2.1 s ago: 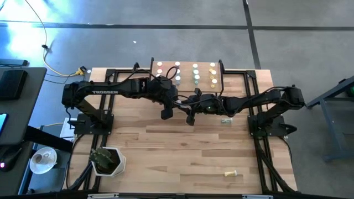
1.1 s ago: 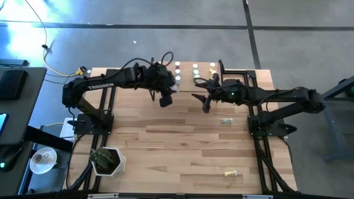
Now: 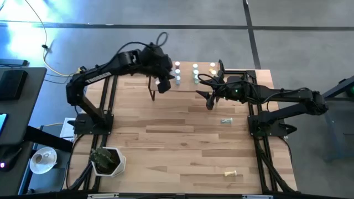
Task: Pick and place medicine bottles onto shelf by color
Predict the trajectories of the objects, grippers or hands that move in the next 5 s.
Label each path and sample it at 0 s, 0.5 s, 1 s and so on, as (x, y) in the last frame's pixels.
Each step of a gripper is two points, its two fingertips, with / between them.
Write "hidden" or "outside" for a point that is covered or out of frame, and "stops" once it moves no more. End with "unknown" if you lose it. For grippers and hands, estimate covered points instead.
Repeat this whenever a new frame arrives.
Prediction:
blue medicine bottle with white cap: (172, 74) (175, 77) (178, 81) (179, 82) (178, 83) stops
robot's left gripper: (173, 73)/(174, 77) (179, 85)/(180, 88) (179, 84)/(180, 88) (178, 83)/(179, 86) (176, 83)/(178, 86) (177, 83)/(178, 86) (176, 83)/(178, 87) (176, 82)/(178, 87) (175, 80)/(177, 85) (173, 76)/(175, 82) (173, 93)/(174, 99)
robot's right gripper: (196, 90)/(199, 82) (197, 92)/(200, 84) (197, 92)/(200, 84) (197, 92)/(200, 84) (197, 92)/(200, 85) (197, 92)/(200, 85) (197, 92)/(200, 85) (197, 92)/(200, 85) (197, 93)/(201, 85) (197, 92)/(201, 85) (204, 92)/(207, 84)

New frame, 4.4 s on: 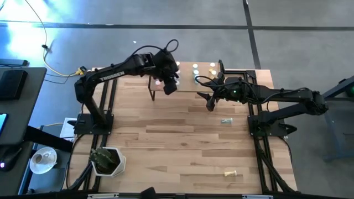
robot's left gripper: (174, 77)/(176, 82) (173, 88)/(174, 94) (175, 108)/(176, 113) (176, 115)/(177, 121) stops
robot's right gripper: (197, 92)/(201, 85) (202, 91)/(205, 84) (210, 104)/(213, 97) (215, 123)/(219, 117) (221, 140)/(225, 135) (222, 162)/(225, 156) (227, 166)/(228, 157) (227, 138)/(229, 130) (226, 128)/(227, 120) (222, 124)/(223, 117) (223, 123)/(224, 115)

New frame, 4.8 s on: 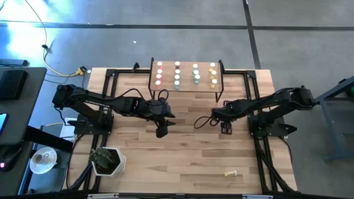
green medicine bottle with white cap: hidden hidden hidden hidden (209, 119) (202, 118) (196, 117) (192, 115) (189, 116) stops
robot's left gripper: (175, 118)/(175, 124) (175, 118)/(175, 124) (175, 117)/(175, 123) (175, 117)/(175, 123) (174, 118)/(175, 124) (175, 111)/(176, 120) (183, 113)/(183, 122) (188, 112)/(188, 122) (190, 113)/(189, 123) stops
robot's right gripper: (223, 124)/(223, 116) (223, 124)/(224, 117) (223, 124)/(224, 120) (221, 124)/(221, 121) (209, 123)/(210, 120) (199, 122)/(199, 119) (193, 119)/(193, 115) (189, 117)/(189, 113) (186, 118)/(186, 114) stops

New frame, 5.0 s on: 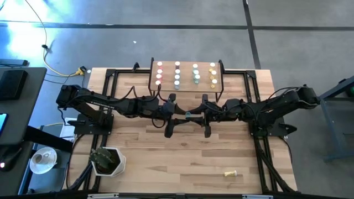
green medicine bottle with white cap: (188, 116) (188, 116) (188, 116) (187, 118) (185, 118) (183, 117) (181, 115) stops
robot's left gripper: (190, 115)/(190, 120) (190, 115)/(190, 120) (190, 115)/(190, 120) (190, 115)/(190, 120) (185, 118)/(185, 123) (182, 114)/(181, 118) (182, 111)/(180, 113) stops
robot's right gripper: (186, 118)/(186, 114) (186, 118)/(186, 114) (186, 118)/(186, 114) (186, 120)/(186, 113) (190, 120)/(190, 112) (192, 124)/(192, 118) (190, 121)/(191, 119) (186, 119)/(187, 118) (181, 121)/(181, 120) (180, 119)/(180, 118) (180, 118)/(180, 117)

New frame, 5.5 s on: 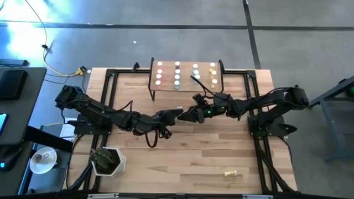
green medicine bottle with white cap: (180, 113) (179, 113) (180, 111) (181, 110) (186, 103) (197, 96) (208, 91) (205, 100) (199, 108) (192, 112) (188, 114)
robot's left gripper: (183, 110)/(181, 110) (183, 110)/(181, 110) (183, 109)/(181, 110) (177, 99)/(176, 104) (174, 97)/(175, 103) (179, 100)/(182, 108) (185, 102)/(187, 112) (188, 105)/(189, 115) (190, 108)/(191, 117) stops
robot's right gripper: (178, 118)/(177, 117) (177, 119)/(177, 118) (177, 119)/(177, 118) (177, 116)/(177, 115) (182, 109)/(183, 106) (192, 101)/(193, 98) (206, 92)/(207, 88) (202, 102)/(202, 99) (194, 112)/(194, 109) (188, 115)/(188, 111) (181, 118)/(181, 114)

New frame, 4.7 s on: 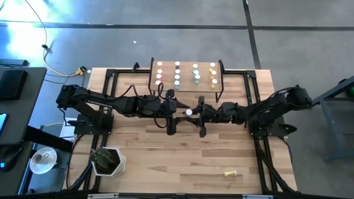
robot's right gripper: (183, 117)/(183, 113) (181, 119)/(181, 115) (181, 118)/(181, 114) (181, 118)/(181, 114) (181, 118)/(181, 114) (181, 121)/(181, 114) (188, 117)/(189, 109) (196, 111)/(197, 102) (190, 114)/(190, 105) (185, 114)/(185, 105) (185, 115)/(185, 106)

